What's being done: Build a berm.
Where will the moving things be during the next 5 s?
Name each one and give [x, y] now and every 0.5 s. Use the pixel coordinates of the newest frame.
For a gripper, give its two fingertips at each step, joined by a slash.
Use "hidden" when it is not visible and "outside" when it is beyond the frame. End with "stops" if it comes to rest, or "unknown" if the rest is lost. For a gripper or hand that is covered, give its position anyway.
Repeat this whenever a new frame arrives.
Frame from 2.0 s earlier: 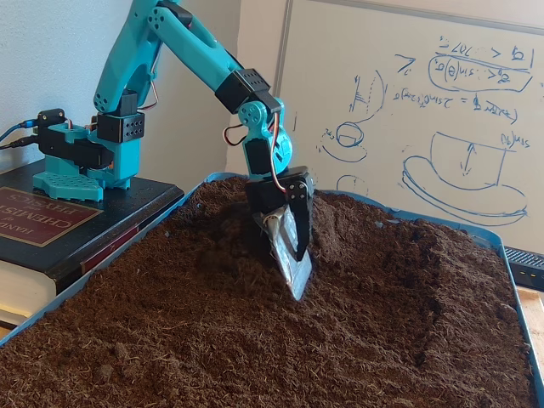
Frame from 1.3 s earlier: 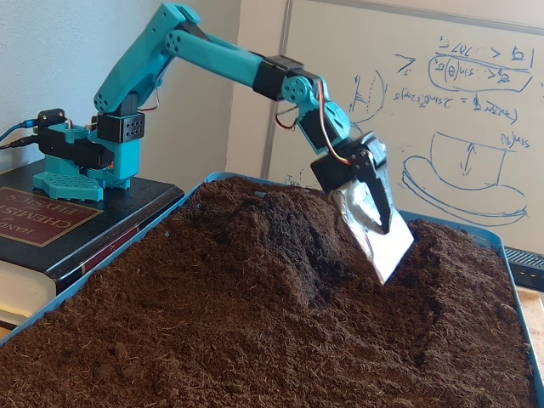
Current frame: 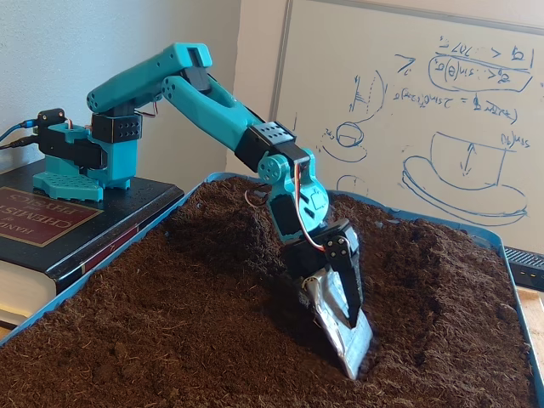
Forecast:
silver scoop blade: [341, 323] [314, 305] [287, 287] [285, 272] [354, 232] [373, 299] [378, 333] [361, 333] [324, 315] [326, 296] [339, 279]
robot gripper: [353, 327]/[343, 326] [325, 311]/[316, 309] [298, 294]/[289, 291] [295, 280]/[286, 277] [366, 239]/[356, 239] [386, 302]/[376, 303] [394, 335]/[382, 336] [374, 337]/[363, 338] [335, 323]/[325, 320] [337, 304]/[328, 302] [350, 285]/[341, 284]

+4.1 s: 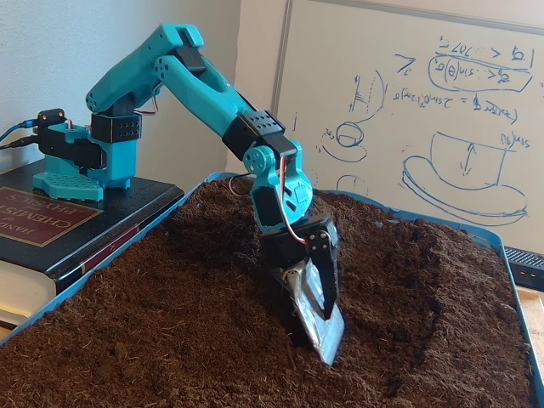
silver scoop blade: [315, 310] [329, 293] [342, 275] [357, 267] [371, 288] [357, 284] [331, 271] [316, 255] [303, 239] [340, 240] [377, 262]
robot gripper: [326, 320]/[317, 316] [340, 300]/[330, 298] [353, 281]/[344, 280] [368, 272]/[359, 272] [383, 294]/[373, 293] [367, 288]/[358, 288] [340, 276]/[331, 274] [324, 261]/[316, 259] [312, 245]/[303, 244] [350, 245]/[341, 245] [389, 268]/[379, 267]

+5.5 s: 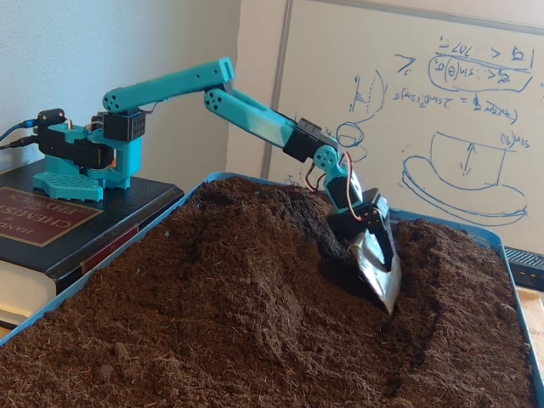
silver scoop blade: [377, 268] [343, 252] [321, 243] [333, 224] [345, 205] [369, 230] [366, 236] [345, 231] [325, 219] [381, 243] [385, 299]
robot gripper: [388, 272]/[379, 272] [353, 258]/[344, 258] [329, 248]/[321, 247] [341, 229]/[334, 228] [354, 210]/[346, 210] [377, 232]/[369, 232] [375, 239]/[367, 239] [353, 236]/[345, 235] [332, 223]/[325, 223] [389, 248]/[380, 248] [398, 305]/[387, 305]

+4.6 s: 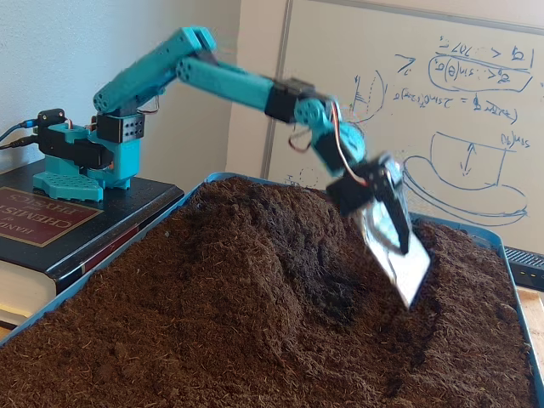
silver scoop blade: [396, 250] [383, 312] [360, 311] [336, 294] [293, 263] [326, 211] [303, 225] [335, 294] [321, 303] [307, 311] [290, 310]
robot gripper: [405, 254]/[395, 255] [396, 318]/[385, 318] [373, 317]/[363, 317] [346, 301]/[337, 299] [304, 270]/[295, 269] [337, 218]/[327, 217] [315, 235]/[306, 233] [347, 302]/[337, 300] [332, 311]/[323, 309] [317, 320]/[308, 317] [300, 319]/[291, 315]

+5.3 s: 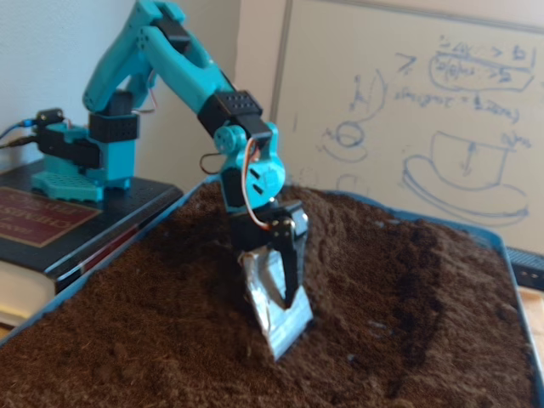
silver scoop blade: [278, 300] [262, 256] [202, 163] [173, 210] [178, 218] [187, 221] [197, 226] [201, 228] [205, 229] [205, 225] [187, 221]
robot gripper: [287, 309]/[279, 305] [269, 263]/[261, 260] [207, 173]/[200, 169] [179, 218]/[171, 214] [194, 228]/[176, 224] [204, 229]/[184, 226] [217, 233]/[195, 231] [218, 234]/[199, 233] [219, 235]/[202, 233] [220, 232]/[202, 229] [198, 229]/[185, 226]

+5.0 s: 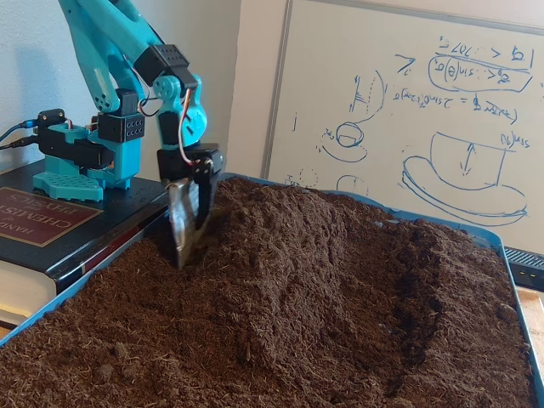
silver scoop blade: [187, 221] [186, 217] [193, 198] [200, 180] [206, 206] [216, 214] [223, 215] [229, 216] [235, 217] [215, 209] [195, 201]
robot gripper: [198, 229]/[185, 226] [196, 223]/[185, 221] [202, 205]/[192, 203] [208, 187]/[199, 185] [218, 213]/[205, 211] [231, 220]/[215, 218] [238, 222]/[221, 219] [244, 223]/[227, 221] [250, 224]/[233, 222] [226, 216]/[213, 214] [202, 207]/[194, 206]

